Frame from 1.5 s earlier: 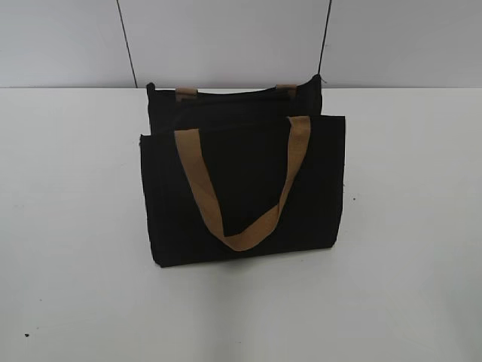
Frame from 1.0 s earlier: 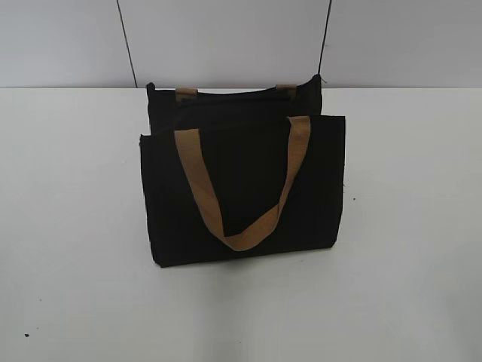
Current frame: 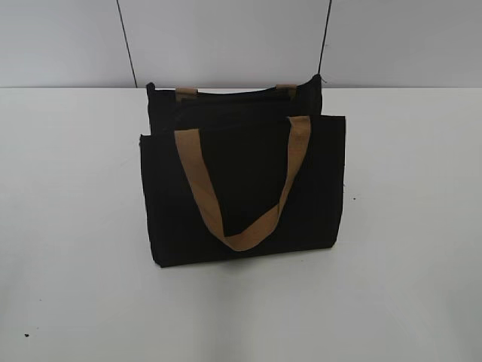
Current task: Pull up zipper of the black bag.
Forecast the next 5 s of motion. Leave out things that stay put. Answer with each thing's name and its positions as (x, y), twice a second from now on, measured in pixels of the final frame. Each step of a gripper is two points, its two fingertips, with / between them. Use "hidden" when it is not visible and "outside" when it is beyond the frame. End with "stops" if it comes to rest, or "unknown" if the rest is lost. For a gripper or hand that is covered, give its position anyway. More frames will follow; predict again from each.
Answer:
silver zipper pull: hidden hidden hidden hidden hidden hidden hidden (145, 124) (131, 106) (134, 109) (143, 110)
robot's left gripper: outside outside outside (52, 144)/(80, 152) (128, 197)/(143, 207) (159, 186)/(170, 195) (168, 175)/(170, 177) (162, 168)/(163, 169) (119, 105)/(121, 106) (101, 83)/(103, 84) (98, 74)/(100, 75)

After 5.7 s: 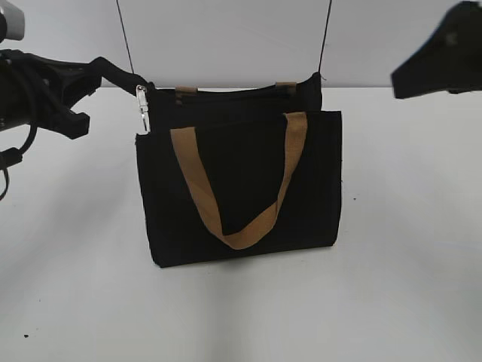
black tote bag with brown handles: (238, 171) (238, 171) (238, 171) (238, 171) (238, 171) (237, 171) (224, 176) (221, 177) stops
silver zipper pull: (143, 109) (143, 109) (143, 109) hidden hidden hidden (133, 99) (171, 97) (216, 95) (262, 93) (273, 95)
robot's left gripper: (98, 74)/(100, 76) (98, 74)/(100, 76) (98, 74)/(100, 76) (98, 74)/(100, 76) (98, 74)/(100, 76) (96, 81)/(97, 82) (75, 96)/(77, 97) (77, 141)/(79, 142) (53, 144)/(55, 145) (54, 145)/(56, 146) (57, 148)/(59, 148)
robot's right gripper: (392, 95)/(437, 91) (172, 83)/(211, 79) (118, 118)/(146, 117) (133, 116)/(158, 114) (134, 120)/(159, 120) (150, 122)/(150, 122) (143, 115)/(143, 115) (171, 112)/(171, 112) (210, 120)/(210, 120) (290, 101)/(290, 101) (297, 100)/(298, 100)

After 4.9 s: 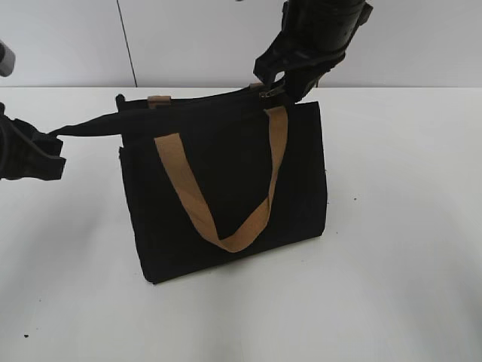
silver zipper pull: (273, 93) (274, 103) stops
robot's left gripper: (57, 146)/(59, 147) (41, 170)/(63, 174) outside/(30, 279) outside outside stops
robot's right gripper: (298, 100)/(298, 100) (288, 105)/(318, 85) (302, 35)/(347, 14) (431, 121)/(476, 90) outside outside stops

